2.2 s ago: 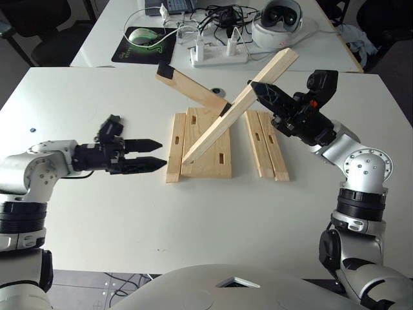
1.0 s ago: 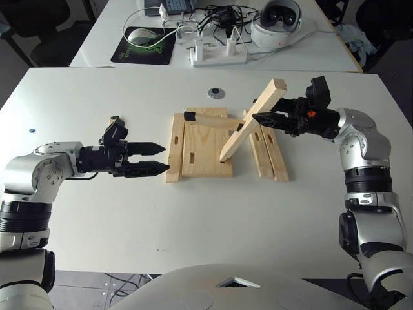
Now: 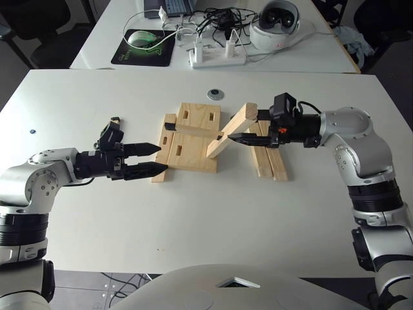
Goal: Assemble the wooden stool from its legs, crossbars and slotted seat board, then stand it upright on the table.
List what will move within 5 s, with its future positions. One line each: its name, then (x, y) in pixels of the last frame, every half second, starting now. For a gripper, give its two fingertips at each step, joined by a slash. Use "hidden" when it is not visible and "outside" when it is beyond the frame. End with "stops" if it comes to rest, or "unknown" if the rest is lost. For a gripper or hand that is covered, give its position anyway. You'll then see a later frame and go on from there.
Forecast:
wooden stool leg: (232, 130) (238, 128) (244, 125) (247, 123) (254, 115) (248, 117) stops
wooden crossbar with black ends: (194, 131) (200, 126) (206, 121) (210, 119) (216, 117) (211, 122) stops
slotted wooden seat board: (195, 137) (195, 133) (195, 130) (196, 128) (210, 128) stops
wooden stool leg: (273, 146) (273, 146) (273, 146) (273, 146) (273, 146) (273, 146) (273, 146) (273, 146) (273, 146) (276, 145) (282, 141)
left gripper: (161, 149)/(168, 167) (163, 151)/(171, 169) (164, 154)/(173, 171) (166, 156)/(176, 172) (169, 160)/(180, 175) (167, 158)/(179, 173) (151, 151)/(166, 164) (122, 111)/(141, 119) (116, 102)/(135, 109) stops
right gripper: (227, 136)/(230, 117) (235, 134)/(239, 117) (243, 132)/(247, 117) (248, 129)/(252, 116) (253, 122)/(259, 101) (254, 119)/(263, 87) (265, 116)/(284, 96) (269, 132)/(285, 142) (268, 142)/(284, 160) (270, 144)/(286, 161) (275, 141)/(290, 158)

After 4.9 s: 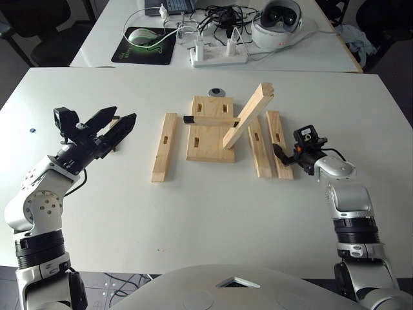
wooden stool leg: (279, 145) (291, 127) (302, 109) (314, 90) (290, 10) (226, 49) (203, 61) (203, 65) (171, 73) (146, 89) (142, 91)
left gripper: (117, 107)/(136, 114) (111, 95)/(131, 102) (106, 84)/(126, 91) (101, 73)/(121, 79) (97, 0)/(126, 0) (143, 0)/(169, 0) (166, 0)/(162, 0) (169, 6)/(161, 0) (155, 18)/(156, 12) (144, 56)/(149, 55) (141, 64)/(147, 67)
right gripper: (273, 144)/(288, 161) (284, 131)/(298, 145) (294, 118)/(308, 129) (305, 105)/(318, 113) (288, 0)/(303, 0) (225, 61)/(240, 55) (208, 84)/(221, 73) (208, 90)/(220, 77) (216, 129)/(223, 114) (227, 158)/(237, 150) (230, 156)/(242, 151)

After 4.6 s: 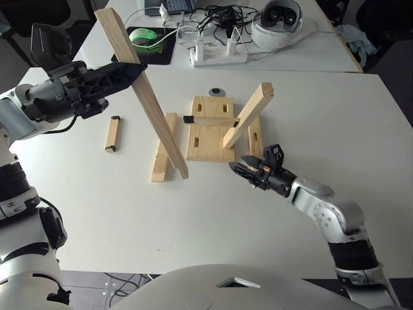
wooden stool leg: (248, 116) (251, 113) (254, 111) (257, 108) (254, 110) (252, 110) (257, 109) (257, 111) (252, 114) (253, 115) (254, 117)
wooden crossbar with black ends: (211, 121) (215, 123) (219, 125) (223, 126) (221, 129) (219, 130) (224, 128) (223, 128) (218, 132) stops
slotted wooden seat board: (211, 129) (210, 131) (209, 133) (208, 135) (205, 138) (205, 139) (209, 136) (208, 136) (202, 139) stops
wooden stool leg: (142, 92) (142, 91) (142, 90) (143, 87) (159, 122) (175, 117) (181, 136) (181, 142) (171, 135) (165, 137) (158, 139)
left gripper: (142, 65)/(148, 65) (140, 64)/(147, 67) (138, 64)/(147, 68) (137, 62)/(149, 69) (147, 105)/(165, 112) (161, 100)/(182, 107) (169, 125)/(184, 135) (171, 134)/(181, 146) (164, 125)/(172, 140) (160, 126)/(166, 142) (155, 128)/(159, 144)
right gripper: (229, 163)/(241, 157) (230, 154)/(242, 150) (231, 145)/(243, 143) (233, 137)/(245, 137) (230, 139)/(243, 138) (228, 139)/(241, 137) (233, 138)/(246, 136) (233, 138)/(245, 137) (227, 141)/(240, 140) (228, 143)/(241, 142) (228, 144)/(241, 144)

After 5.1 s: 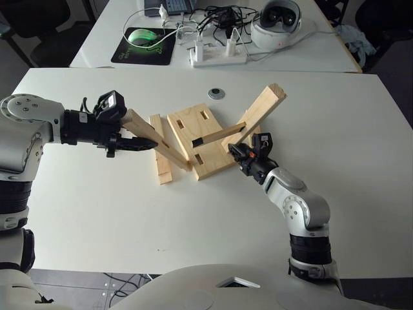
wooden stool leg: (156, 139) (161, 138) (165, 138) (164, 136) (162, 127) (170, 132) (172, 132) (172, 133) (174, 130) (176, 133) (180, 132)
left gripper: (154, 128)/(158, 144) (161, 125)/(166, 143) (167, 125)/(172, 142) (166, 124)/(172, 139) (164, 114)/(171, 132) (170, 120)/(178, 135) (172, 121)/(180, 137) (172, 121)/(180, 137) (176, 119)/(183, 136) (179, 122)/(186, 139) (181, 123)/(189, 140)

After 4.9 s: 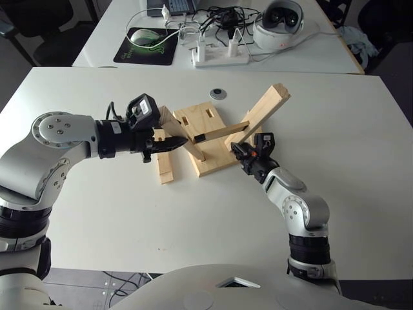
slotted wooden seat board: (206, 139) (207, 138) (208, 138) (208, 138) (209, 139) (212, 139) (214, 138) stops
wooden stool leg: (180, 132) (181, 133) (181, 133) (180, 132) (182, 133) (184, 130) (185, 127) (185, 128) (182, 127) (183, 127) (187, 128)
left gripper: (181, 123)/(188, 139) (182, 124)/(189, 140) (182, 123)/(190, 140) (182, 122)/(189, 139) (183, 124)/(190, 140) (186, 121)/(191, 137) (188, 118)/(193, 134) (187, 119)/(192, 135) (184, 117)/(188, 133) (185, 117)/(190, 133) (189, 118)/(194, 135)

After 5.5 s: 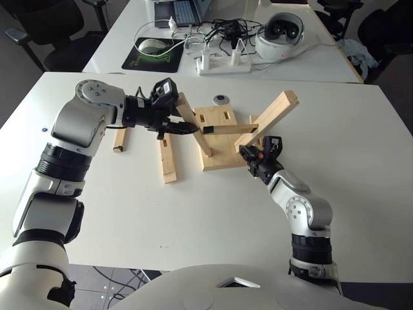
wooden stool leg: (267, 121) (270, 122) (268, 123) (268, 123) (270, 122) (270, 122) (263, 122) (257, 123) (251, 123) stops
wooden crossbar with black ends: (230, 129) (234, 130) (232, 130) (232, 130) (233, 130) (234, 130) (227, 130) (220, 129) (215, 129) stops
slotted wooden seat board: (219, 138) (222, 138) (221, 138) (221, 138) (222, 137) (223, 137) (218, 137) (213, 136) (209, 136) stops
wooden stool leg: (192, 124) (195, 125) (194, 126) (194, 126) (198, 124) (200, 124) (193, 124) (185, 124) (179, 123) stops
left gripper: (196, 114)/(199, 129) (199, 115)/(203, 130) (199, 117)/(203, 132) (199, 117)/(203, 132) (204, 115)/(207, 130) (206, 115)/(209, 130) (176, 110)/(186, 128) (145, 106)/(162, 125) (125, 105)/(146, 125) (144, 123)/(159, 134) (160, 134)/(168, 153)
right gripper: (239, 146)/(252, 146) (242, 147)/(255, 147) (241, 149)/(254, 148) (240, 149)/(253, 148) (241, 150)/(254, 148) (242, 150)/(255, 148) (236, 150)/(249, 148) (230, 150)/(243, 149) (226, 150)/(239, 149) stops

